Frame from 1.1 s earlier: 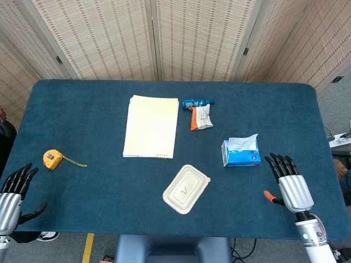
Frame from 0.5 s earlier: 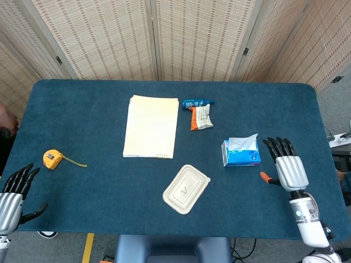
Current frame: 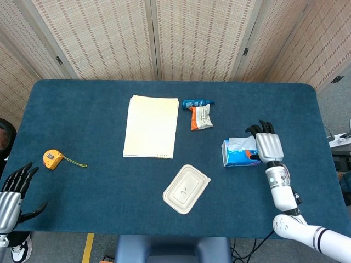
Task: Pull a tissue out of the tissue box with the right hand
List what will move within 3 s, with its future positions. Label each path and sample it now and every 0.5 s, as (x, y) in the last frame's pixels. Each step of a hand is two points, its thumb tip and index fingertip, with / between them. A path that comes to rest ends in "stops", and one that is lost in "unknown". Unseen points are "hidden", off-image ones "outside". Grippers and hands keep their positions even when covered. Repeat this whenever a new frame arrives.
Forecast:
white tissue: (242, 144) (242, 145) (242, 147) (242, 145) (245, 152) (256, 182) (261, 185)
right robot hand: (246, 152)/(246, 131) (241, 152)/(242, 139) (243, 149)/(244, 144) (243, 148)/(245, 142) (251, 165)/(252, 158) (263, 188)/(264, 181) (270, 196)/(269, 186)

